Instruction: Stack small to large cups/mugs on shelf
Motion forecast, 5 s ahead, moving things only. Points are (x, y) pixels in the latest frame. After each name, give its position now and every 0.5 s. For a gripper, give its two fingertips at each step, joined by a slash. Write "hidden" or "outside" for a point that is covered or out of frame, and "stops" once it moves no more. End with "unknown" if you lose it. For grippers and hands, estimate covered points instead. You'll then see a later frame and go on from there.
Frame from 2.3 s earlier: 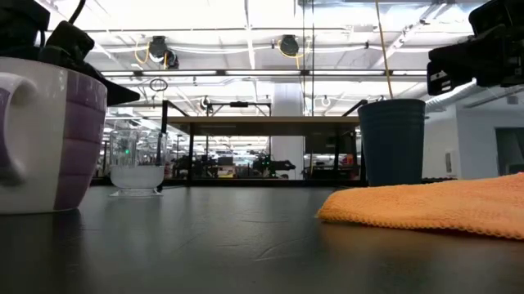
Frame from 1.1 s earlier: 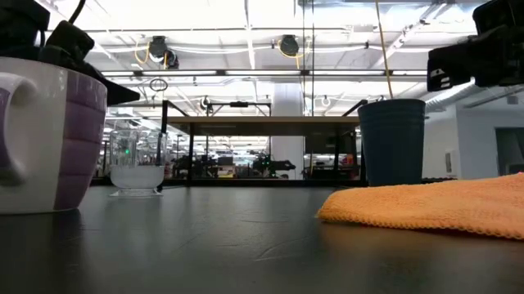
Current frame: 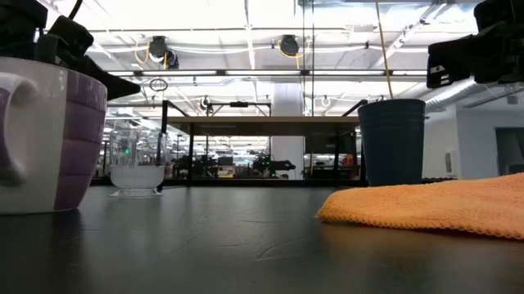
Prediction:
left gripper: (138, 90)/(141, 88) (130, 78)/(141, 78) (119, 61)/(135, 64) (122, 55)/(138, 60) (136, 60)/(150, 66) (141, 98)/(146, 97) (139, 110)/(143, 106) (139, 109)/(143, 106) (139, 110)/(143, 108) (139, 120)/(143, 116) (144, 120)/(148, 117)
right gripper: (429, 49)/(433, 49) (421, 55)/(443, 52) (414, 60)/(448, 54) (413, 63)/(449, 57) (413, 66)/(449, 60) stops

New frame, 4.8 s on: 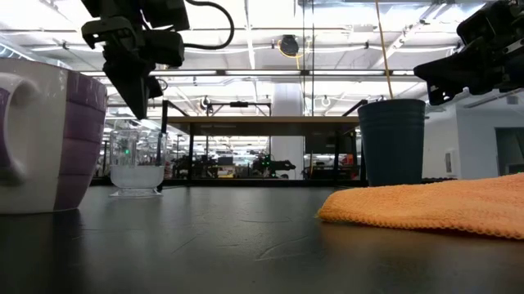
clear glass cup with frosted bottom: (138, 163) (138, 163) (138, 163) (138, 163) (138, 163) (138, 163) (138, 163) (138, 163) (142, 156) (162, 113) (164, 83)
left gripper: (141, 119)/(145, 116) (150, 120)/(153, 118) (150, 136)/(154, 132) (151, 137)/(156, 134) (153, 140)/(157, 136) (152, 142)/(156, 138) (150, 145)/(154, 142) (150, 144)/(153, 142) (154, 140)/(157, 138) (169, 100)/(172, 98) (160, 73)/(163, 72)

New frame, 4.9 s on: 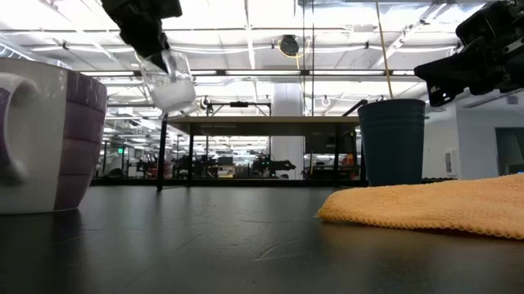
clear glass cup with frosted bottom: (169, 82) (144, 86) (142, 88) (155, 89) (160, 91) (149, 81) (153, 80) (162, 64) (177, 66) (187, 59) (197, 52)
left gripper: (165, 73)/(168, 71) (140, 77)/(142, 74) (136, 86)/(139, 82) (145, 86)/(148, 83) (146, 87)/(149, 84) (135, 79)/(138, 76) (138, 79)/(141, 77) (143, 64)/(146, 61) (157, 64)/(159, 62) (169, 57)/(172, 54) (180, 48)/(182, 47)

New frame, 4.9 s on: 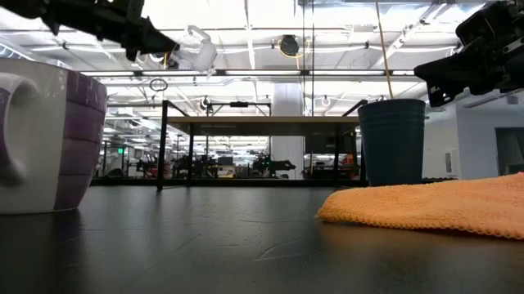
clear glass cup with frosted bottom: (195, 51) (203, 56) (205, 60) (201, 66) (201, 70) (203, 73) (205, 75) (207, 81) (205, 85) (202, 86) (201, 92)
left gripper: (178, 48)/(180, 47) (188, 50)/(191, 48) (194, 53)/(196, 50) (193, 57)/(195, 55) (197, 60)/(199, 58) (201, 62)/(203, 60) (205, 64)/(207, 61) (208, 69)/(210, 67) (207, 74)/(210, 72) (205, 76)/(207, 73) (205, 82)/(208, 80)

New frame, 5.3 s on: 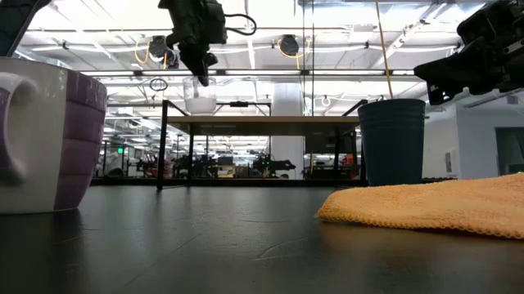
left gripper: (205, 87)/(208, 85) (206, 89)/(209, 87) (208, 91)/(210, 89) (208, 91)/(210, 89) (208, 92)/(211, 90) (209, 93)/(211, 91) (209, 83)/(211, 81) (209, 61)/(211, 60) (209, 40)/(211, 39) outside outside

